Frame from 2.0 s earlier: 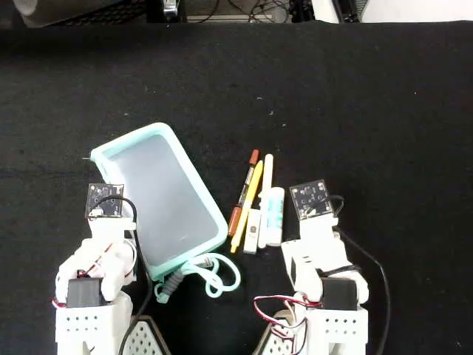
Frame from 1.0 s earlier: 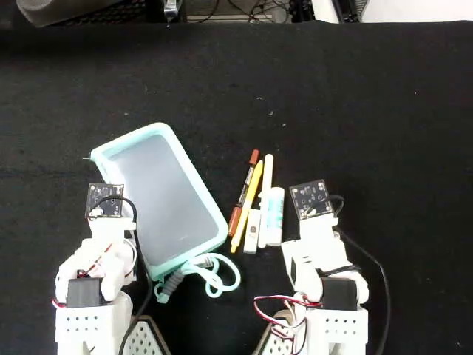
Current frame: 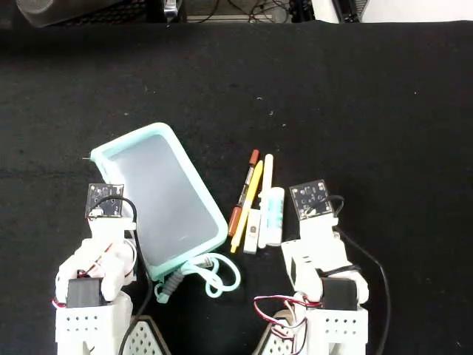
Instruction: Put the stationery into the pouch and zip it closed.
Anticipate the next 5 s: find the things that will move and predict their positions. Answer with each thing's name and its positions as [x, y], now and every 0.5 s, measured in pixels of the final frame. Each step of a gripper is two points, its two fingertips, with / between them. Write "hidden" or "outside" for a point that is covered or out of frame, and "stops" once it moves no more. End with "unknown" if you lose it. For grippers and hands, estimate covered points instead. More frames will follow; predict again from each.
right gripper: [295, 226]/[301, 225] [295, 226]/[301, 225] [288, 228]/[294, 226] [256, 241]/[262, 237] [233, 257]/[237, 252] [217, 278]/[221, 270] [219, 273]/[235, 251] [213, 286]/[222, 260] [214, 281]/[226, 257] [210, 283]/[218, 260] [208, 272]/[211, 266]

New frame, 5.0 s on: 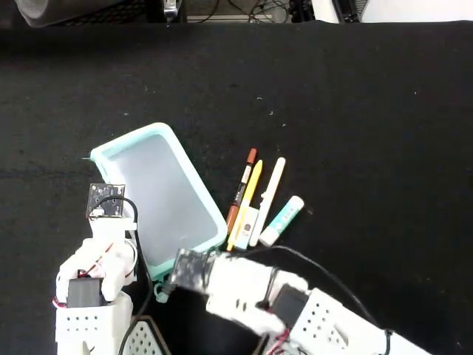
mint translucent zipper pouch: [159, 200] [161, 198] [169, 188] [169, 165] [161, 159] [155, 158] [148, 154] [139, 148] [153, 150] [167, 154] [166, 155]
red-brown marker: [241, 192] [244, 188] [243, 181] [241, 178] [240, 177] [240, 177] [240, 177] [240, 177] [240, 177] hidden hidden
left gripper: [120, 234]/[126, 234] [119, 223]/[126, 223] [111, 206]/[140, 202] [107, 202]/[157, 198] [108, 204]/[156, 196] [123, 205]/[168, 201] [123, 202]/[157, 200] [111, 196]/[127, 194] [108, 185]/[117, 183] [129, 185]/[161, 186] [137, 187]/[176, 190]
right gripper: [208, 272]/[211, 266] [216, 234]/[220, 229] [197, 189]/[202, 185] [167, 143]/[172, 139] [155, 135]/[159, 131] [153, 135]/[157, 131] [161, 138]/[166, 134] [175, 143]/[180, 138] [203, 156]/[209, 148] [192, 153]/[197, 146] [168, 151]/[173, 145]

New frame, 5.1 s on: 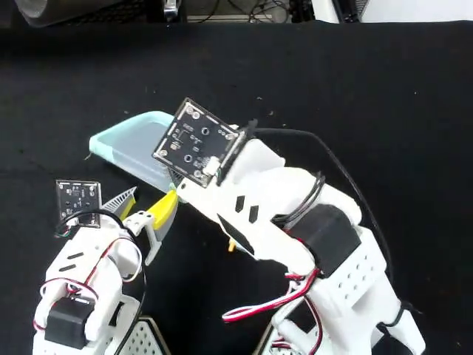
mint translucent zipper pouch: [165, 155] [159, 156] [155, 154] [147, 152] [161, 147] [176, 166] [176, 170] [182, 164] [190, 163] [197, 161] [187, 170]
left gripper: [137, 187]/[176, 190] [151, 191]/[189, 200] [132, 188]/[173, 189] [130, 189]/[155, 188] [127, 181]/[134, 181] [116, 173]/[121, 173] [114, 170]/[120, 170] [122, 169]/[128, 169] [131, 170]/[136, 171] [140, 172]/[145, 173] [128, 176]/[134, 177]
right gripper: [164, 151]/[169, 145] [164, 151]/[169, 145] [164, 151]/[169, 145] [166, 152]/[170, 146] [192, 159]/[197, 152] [212, 172]/[218, 160] [210, 165]/[215, 154] [214, 161]/[219, 150] [228, 165]/[234, 152] [242, 169]/[248, 154] [272, 171]/[279, 156]

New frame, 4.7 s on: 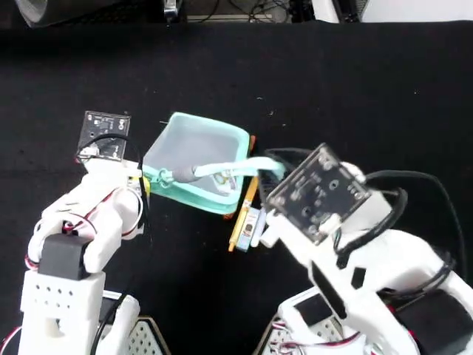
mint translucent zipper pouch: [197, 163] [181, 175] [179, 177] [178, 181] [177, 187] [179, 191] [180, 192] [180, 191] [179, 192] [177, 209] [177, 209]
left gripper: [140, 175]/[146, 177] [120, 177]/[126, 177] [115, 171]/[121, 171] [110, 164]/[116, 164] [106, 159]/[112, 159] [122, 166]/[128, 167] [131, 170]/[137, 171] [129, 171]/[135, 172] [130, 176]/[136, 177] [129, 192]/[134, 195] [129, 192]/[134, 195]
right gripper: [259, 166]/[265, 152] [282, 174]/[289, 159] [325, 161]/[333, 150] [354, 150]/[364, 143] [349, 149]/[360, 145] [312, 162]/[322, 157] [293, 168]/[307, 159] [293, 171]/[330, 150] [251, 201]/[282, 182] [239, 209]/[275, 180] [239, 205]/[271, 170]

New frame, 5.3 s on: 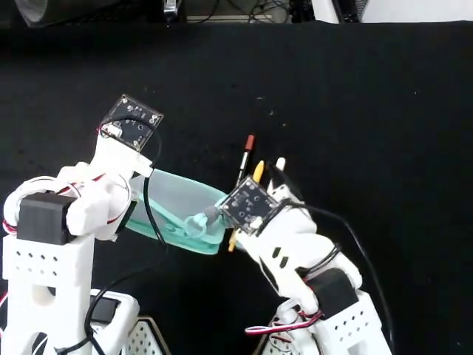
mint translucent zipper pouch: [177, 209] [177, 209] [178, 211] [178, 215] [179, 216] [181, 209] [183, 217] stops
left gripper: [129, 192]/[134, 195] [129, 192]/[134, 195] [129, 195]/[134, 197] [130, 199]/[135, 202] [132, 202]/[137, 205] [136, 197]/[141, 200] [140, 222]/[145, 226] stops
right gripper: [239, 203]/[269, 165] [231, 212]/[265, 166] [220, 226]/[249, 188] [213, 236]/[228, 215] [209, 243]/[216, 229] [217, 231]/[239, 188] [208, 219]/[239, 168] [207, 223]/[236, 182] [206, 227]/[233, 195] [202, 235]/[226, 203] [194, 234]/[211, 199]

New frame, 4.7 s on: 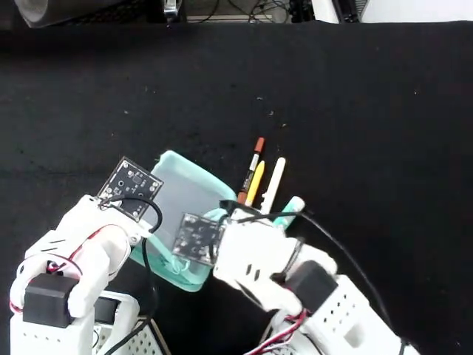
mint translucent zipper pouch: [183, 220] [182, 220] [182, 220] [183, 220] [183, 220] [183, 219] [183, 219] [180, 213] [161, 182] [151, 175] [148, 181]
left gripper: [139, 223]/[143, 227] [139, 223]/[143, 227] [139, 223]/[143, 227] [139, 223]/[143, 227] [139, 223]/[143, 227] [139, 223]/[143, 227] [139, 223]/[143, 227] [134, 216]/[139, 220] [110, 187]/[116, 189] [99, 183]/[105, 184] [97, 183]/[103, 184]
right gripper: [199, 241]/[220, 202] [191, 229]/[205, 197] [196, 249]/[215, 228] [200, 244]/[223, 202] [194, 242]/[215, 196] [193, 240]/[207, 211] [202, 238]/[208, 228] [241, 234]/[248, 226] [277, 195]/[283, 189] [289, 176]/[295, 171] [283, 184]/[298, 172]

